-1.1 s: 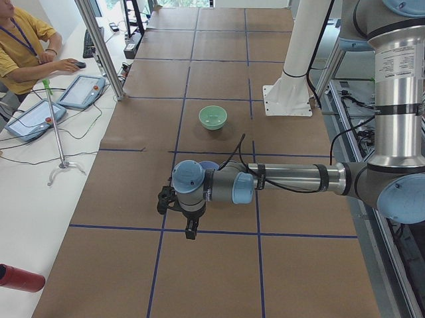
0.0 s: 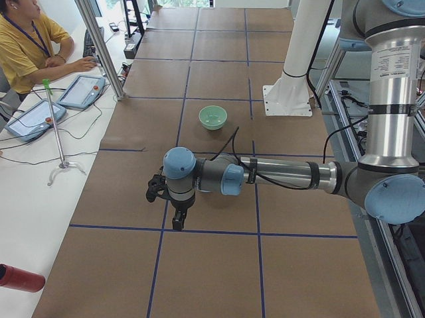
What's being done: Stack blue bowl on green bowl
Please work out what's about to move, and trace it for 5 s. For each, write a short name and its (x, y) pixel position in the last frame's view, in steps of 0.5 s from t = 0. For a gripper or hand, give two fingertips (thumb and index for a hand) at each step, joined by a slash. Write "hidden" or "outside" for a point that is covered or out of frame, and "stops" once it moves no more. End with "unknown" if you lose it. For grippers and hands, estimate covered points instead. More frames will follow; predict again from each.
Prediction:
blue bowl: (206, 176) (206, 176) (206, 176) (206, 176) (206, 176) (206, 175) (205, 169) (205, 163) (207, 145) (210, 119) (213, 101)
human hand on the left: (89, 58)/(97, 61) (79, 57)/(85, 60) (69, 52)/(75, 55) (37, 37)/(41, 36) (13, 21)/(17, 17) (9, 8)/(15, 3) (10, 15)/(14, 10) (10, 22)/(13, 16) (19, 27)/(24, 24) (36, 32)/(43, 31) (50, 38)/(58, 39)
human hand on the right: (48, 62)/(48, 67) (47, 59)/(47, 66) (43, 52)/(42, 58) (29, 33)/(27, 38) (22, 15)/(18, 18) (29, 2)/(23, 3) (24, 8)/(19, 8) (20, 14)/(15, 12) (27, 22)/(22, 22) (40, 31)/(36, 34) (51, 40)/(47, 45)
robot's left gripper: (181, 226)/(188, 204) (177, 231)/(184, 208) (177, 231)/(184, 208) (175, 210)/(182, 189) (181, 197)/(186, 180) (194, 200)/(199, 183) (202, 198)/(205, 188) (204, 185)/(205, 184) (202, 147)/(202, 146) (214, 113)/(214, 112) (216, 112)/(216, 111)

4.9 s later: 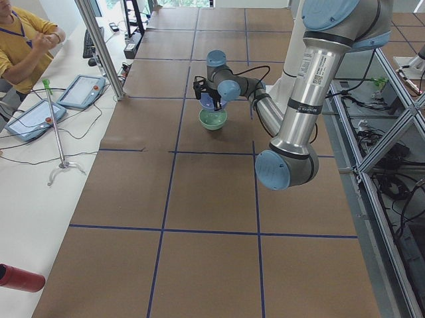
blue bowl: (212, 100) (213, 105) (213, 109) (213, 112) stops
human hand on the left: (47, 36)/(56, 36) (56, 44)/(64, 46) (66, 53)/(73, 55) (69, 55)/(76, 58) stops
human hand on the right: (50, 37)/(46, 42) (52, 46)/(49, 52) (54, 55)/(52, 62) stops
robot's left gripper: (216, 111)/(216, 110) (216, 116)/(215, 115) (216, 120)/(216, 119) (216, 121)/(216, 121) (215, 123)/(215, 120) (211, 125)/(210, 111) (197, 155)/(202, 139) (194, 208)/(201, 188) (204, 228)/(211, 206) stops

